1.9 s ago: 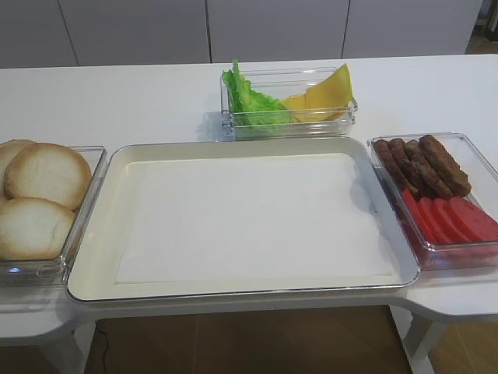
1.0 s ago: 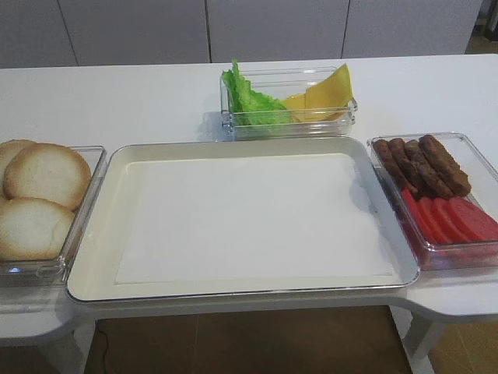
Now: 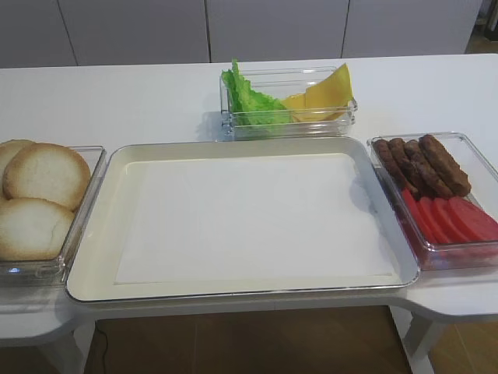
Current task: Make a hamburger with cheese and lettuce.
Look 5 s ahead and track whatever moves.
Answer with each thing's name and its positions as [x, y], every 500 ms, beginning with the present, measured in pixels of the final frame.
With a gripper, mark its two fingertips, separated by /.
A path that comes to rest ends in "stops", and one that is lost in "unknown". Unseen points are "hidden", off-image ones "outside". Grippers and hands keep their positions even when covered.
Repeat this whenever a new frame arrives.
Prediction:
bun half with pale cut face: [13, 173] [13, 173] [13, 173] [13, 173] [13, 173] [13, 173] [14, 173] [14, 174] [18, 152] [10, 109] [56, 87]
browned bun half: [47, 177] [47, 177] [47, 177] [47, 177] [47, 177] [47, 177] [48, 177] [49, 178] [57, 174] [60, 169] [54, 168]
robot's left gripper: outside outside outside outside outside/[5, 159] outside/[7, 162] outside/[1, 161] outside outside outside outside

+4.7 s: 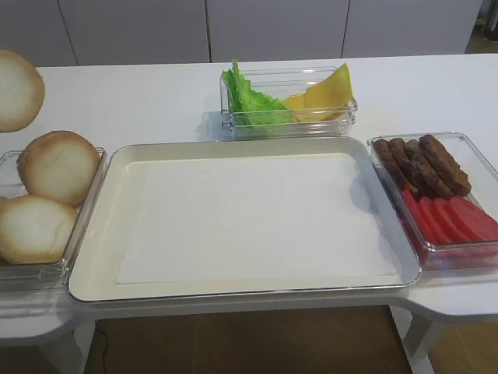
bun half with pale cut face: [5, 90] [85, 85] [165, 79] [205, 111] [232, 155] [254, 191] [253, 199] [246, 206] [245, 211] stops
browned bun half: [59, 168] [52, 168] [45, 168] stops
robot's left gripper: outside [7, 14]/[11, 13] [118, 42]/[122, 40] [199, 133]/[204, 130] [208, 166]/[213, 164] [227, 186]/[231, 184] [218, 193]/[222, 191] [213, 194]/[225, 191] [211, 167]/[241, 158] [115, 113]/[151, 120] [19, 51]/[63, 56]

